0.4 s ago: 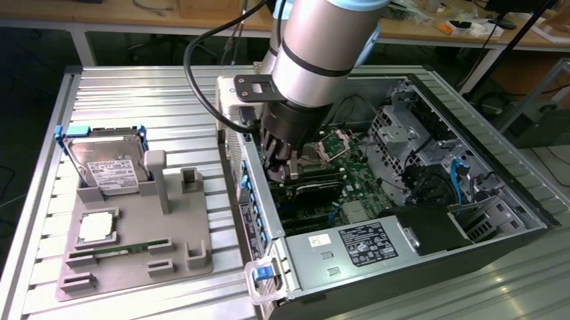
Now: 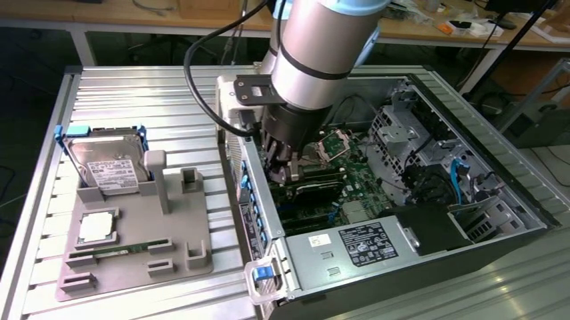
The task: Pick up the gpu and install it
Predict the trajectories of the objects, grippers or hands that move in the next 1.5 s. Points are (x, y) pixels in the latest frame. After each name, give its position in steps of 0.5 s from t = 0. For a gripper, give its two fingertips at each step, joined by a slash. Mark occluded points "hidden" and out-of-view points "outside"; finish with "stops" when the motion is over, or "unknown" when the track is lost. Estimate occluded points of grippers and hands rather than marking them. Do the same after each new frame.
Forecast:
gripper: (266, 178)/(266, 179) (269, 178)/(269, 178) (285, 176)/(285, 176) (293, 176)/(293, 176)

